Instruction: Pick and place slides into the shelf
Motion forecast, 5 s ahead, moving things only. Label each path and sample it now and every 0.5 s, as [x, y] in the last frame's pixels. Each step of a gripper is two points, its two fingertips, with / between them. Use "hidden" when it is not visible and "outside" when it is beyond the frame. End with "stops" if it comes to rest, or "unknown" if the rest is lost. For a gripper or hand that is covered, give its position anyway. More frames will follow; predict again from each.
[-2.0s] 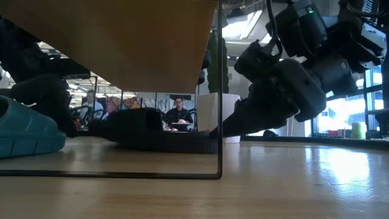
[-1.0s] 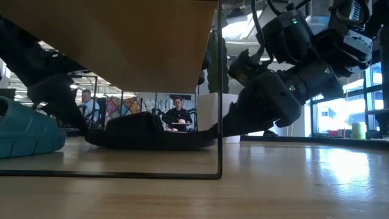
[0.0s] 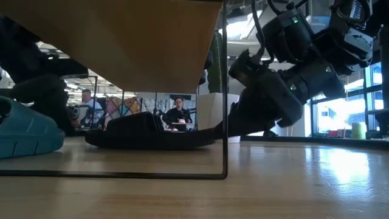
robot's left gripper: [74, 135]/[73, 138] [57, 124]/[54, 124] [47, 97]/[37, 85] [17, 26]/outside [6, 28]/outside outside outside outside outside outside outside
robot's right gripper: [209, 137]/[208, 137] [212, 134]/[210, 134] [246, 116]/[241, 119] [248, 110]/[248, 110] [237, 99]/[238, 97] [234, 103]/[238, 100] stops

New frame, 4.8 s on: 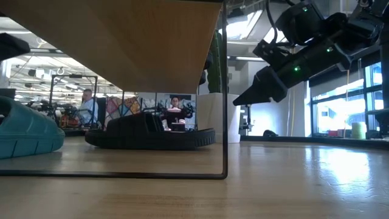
teal foam slide sandal: [23, 131] [25, 131] [30, 131] [31, 131] [33, 131] [29, 125] [18, 113] [6, 100] [3, 70] hidden hidden
robot's left gripper: outside outside [5, 110]/outside [4, 109]/outside [10, 116]/outside outside outside outside outside outside outside

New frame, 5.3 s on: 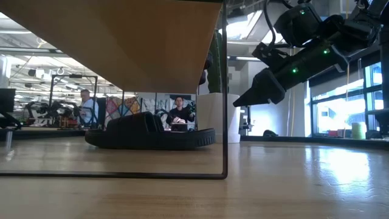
wooden shelf with black metal frame: [120, 67] [120, 67] [120, 67] [120, 67] [120, 67] [120, 67] [120, 67] [120, 67] [120, 67] [109, 67] [109, 67]
robot's right gripper: [234, 105]/[238, 101] [236, 109]/[239, 104] [236, 109]/[237, 106] [235, 107]/[237, 106] [234, 106]/[237, 107] [246, 56]/[241, 60] outside/[242, 4] outside outside outside outside

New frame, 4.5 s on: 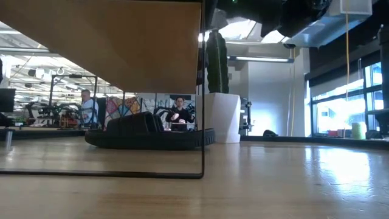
robot's right gripper: outside outside outside outside outside/[149, 19] [192, 6]/[182, 15] [225, 5]/outside outside outside outside outside

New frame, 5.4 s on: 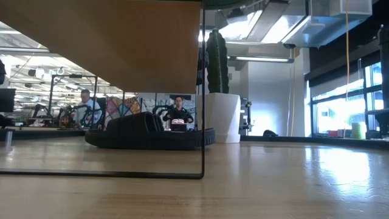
sage green slide sandal: [220, 3] hidden hidden hidden hidden [334, 64] [343, 100] [342, 91] [329, 106] [316, 121] [303, 136]
robot's left gripper: outside outside outside outside outside outside outside outside outside outside [141, 7]/outside
robot's right gripper: outside outside outside outside outside outside outside [368, 74]/[369, 73] [343, 98]/[344, 96] [313, 128]/[313, 126] [310, 148]/[310, 145]

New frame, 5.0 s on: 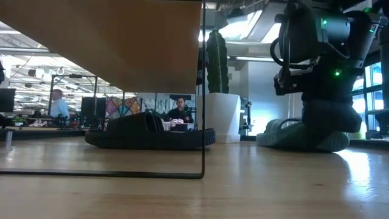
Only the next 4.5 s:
sage green slide sandal: [303, 136] [298, 135] [298, 136] [298, 136] [298, 136] [298, 136] [298, 136] [298, 136] [298, 136] [292, 134]
robot's left gripper: [141, 7]/outside outside [118, 3]/outside [110, 11]/outside stops
robot's right gripper: [310, 148]/[310, 145] [294, 139]/[295, 130] [289, 100]/[284, 98] [268, 54]/[267, 67] [280, 87]/[277, 99] [282, 105]/[278, 117] [283, 113]/[279, 125] [285, 113]/[280, 129] [274, 116]/[272, 132] [269, 122]/[269, 124]

